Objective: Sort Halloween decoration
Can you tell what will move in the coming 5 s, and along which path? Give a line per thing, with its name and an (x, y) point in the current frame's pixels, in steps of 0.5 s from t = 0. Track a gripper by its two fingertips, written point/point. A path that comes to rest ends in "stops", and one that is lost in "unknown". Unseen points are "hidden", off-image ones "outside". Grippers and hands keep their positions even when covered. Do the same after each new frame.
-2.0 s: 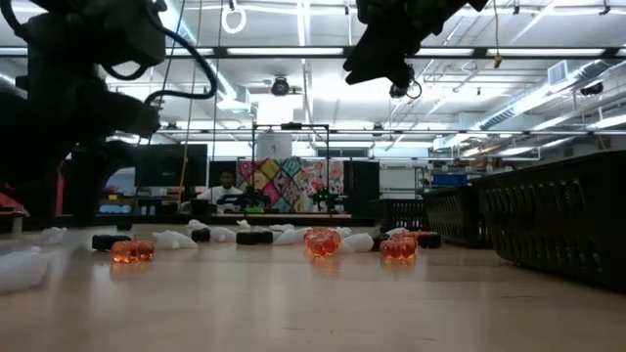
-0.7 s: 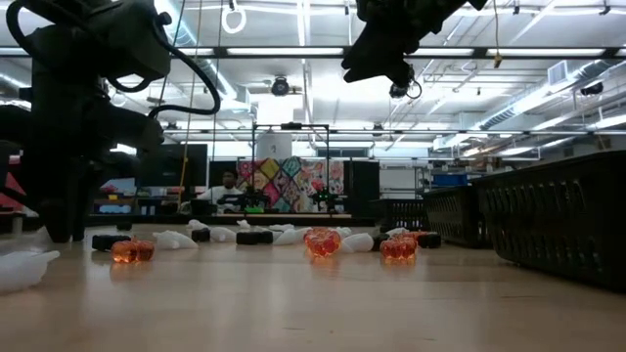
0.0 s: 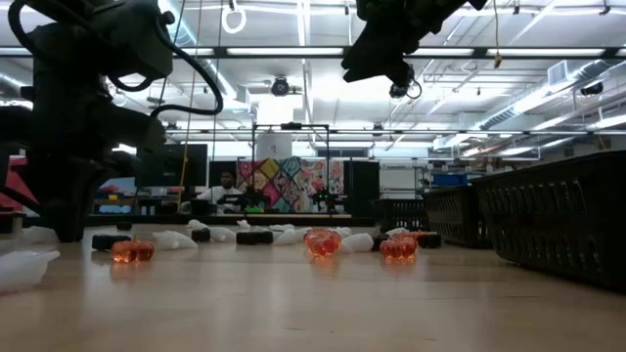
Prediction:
robot's left gripper: (69, 243)/(69, 243) (154, 213)/(154, 213) (172, 203)/(172, 196) (260, 194)/(266, 188) (295, 206)/(293, 207) (284, 223)/(279, 226) (281, 241)/(275, 245) (281, 240)/(279, 242) (298, 228)/(298, 229) (316, 213)/(317, 213) (379, 166)/(382, 166)
robot's right gripper: (341, 66)/(344, 78) (343, 69)/(345, 82) (344, 72)/(346, 84) (374, 61)/(377, 73) (383, 60)/(386, 72) (383, 59)/(387, 71) (383, 58)/(386, 70) (383, 58)/(386, 70) (386, 54)/(389, 67) (395, 48)/(398, 60) (397, 42)/(401, 55)

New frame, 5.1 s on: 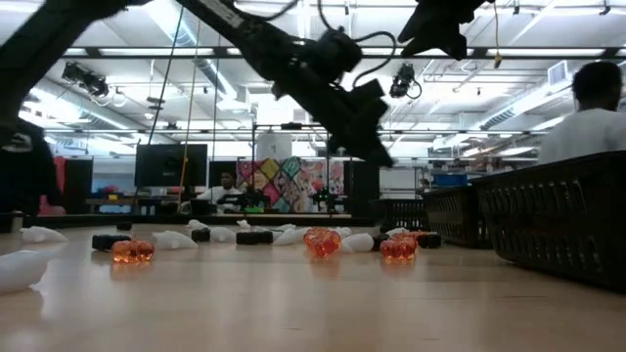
robot's left gripper: (389, 166)/(392, 165) (398, 196)/(401, 197) (393, 199)/(402, 200) (374, 177)/(381, 177) (339, 157)/(346, 155) (262, 193)/(272, 190) (282, 198)/(281, 194) (283, 235)/(285, 234) (285, 239)/(286, 240) (288, 235)/(289, 236) (309, 220)/(311, 219)
robot's right gripper: (398, 40)/(401, 53) (407, 23)/(411, 36) (408, 20)/(413, 33) (417, 12)/(419, 26) (427, 55)/(429, 69) (414, 59)/(416, 73) (411, 55)/(414, 70) (409, 50)/(411, 66) stops

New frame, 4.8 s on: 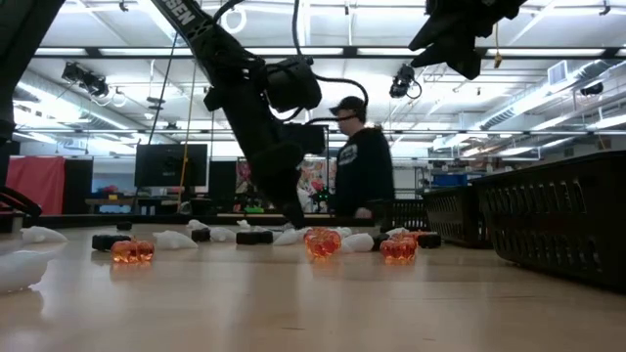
robot's left gripper: (301, 226)/(302, 226) (344, 187)/(346, 185) (405, 164)/(409, 163) (406, 188)/(415, 185) (397, 166)/(405, 163) (361, 162)/(366, 160) (224, 192)/(231, 188) (193, 210)/(208, 209) (186, 238)/(201, 240) (190, 240)/(195, 240) (207, 228)/(211, 227)
robot's right gripper: (408, 49)/(411, 64) (418, 50)/(420, 65) (417, 35)/(420, 51) (418, 31)/(421, 47) (424, 23)/(427, 38) (425, 25)/(429, 39) (407, 35)/(411, 47) (397, 35)/(400, 49) stops

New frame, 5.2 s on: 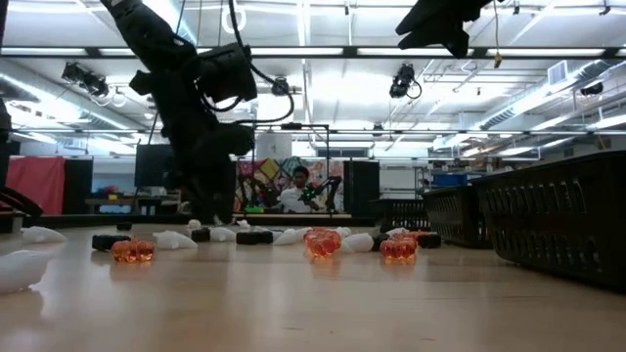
robot's left gripper: (225, 222)/(228, 221) (280, 189)/(283, 186) (365, 170)/(369, 168) (402, 186)/(407, 184) (389, 185)/(401, 180) (358, 157)/(364, 154) (270, 151)/(270, 142) (305, 197)/(310, 190) (296, 242)/(303, 245) stops
robot's right gripper: (395, 32)/(398, 46) (396, 32)/(398, 46) (396, 33)/(399, 47) (408, 8)/(411, 24) (412, 7)/(415, 22) (410, 0)/(413, 15) (397, 29)/(401, 41) (383, 34)/(387, 46) (388, 25)/(392, 38) stops

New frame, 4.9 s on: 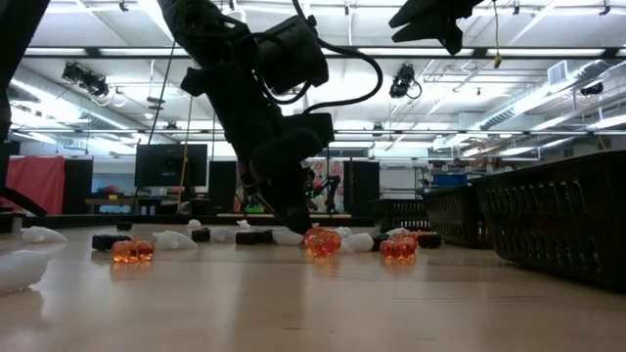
white ghost figurine: (309, 230) (314, 230) (353, 179) hidden hidden hidden hidden hidden hidden hidden hidden
robot's left gripper: (298, 245)/(300, 245) (309, 235)/(311, 235) (358, 180)/(361, 179) (387, 159)/(390, 158) (396, 195)/(400, 194) (381, 178)/(392, 175) (385, 152)/(389, 150) (310, 139)/(310, 133) (202, 195)/(205, 189) (201, 223)/(203, 228) (200, 244)/(202, 248)
robot's right gripper: (389, 25)/(392, 39) (392, 22)/(395, 35) (404, 6)/(407, 20) (405, 7)/(409, 20) outside/(409, 14) outside/(413, 10) outside outside (397, 14)/(394, 31) (391, 4)/(389, 22) (391, 4)/(389, 22)

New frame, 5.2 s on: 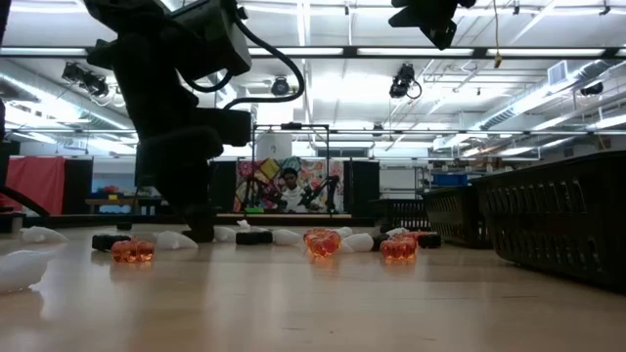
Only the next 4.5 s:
small black decoration: (198, 236) (237, 196) (292, 150) (390, 94) hidden hidden hidden hidden hidden hidden
robot's left gripper: (201, 245)/(202, 247) (214, 216)/(215, 216) (292, 148)/(292, 143) (438, 83)/(439, 76) (595, 97)/(601, 85) (574, 102)/(602, 50) (418, 109)/(421, 95) (256, 143)/(257, 134) (208, 153)/(213, 144) (197, 149)/(203, 140)
robot's right gripper: (391, 4)/(389, 22) (400, 9)/(398, 26) (404, 20)/(404, 35) (399, 9)/(400, 24) outside/(436, 2) outside/(439, 7) outside (396, 43)/(393, 61) (351, 103)/(350, 118) (338, 195)/(337, 201)

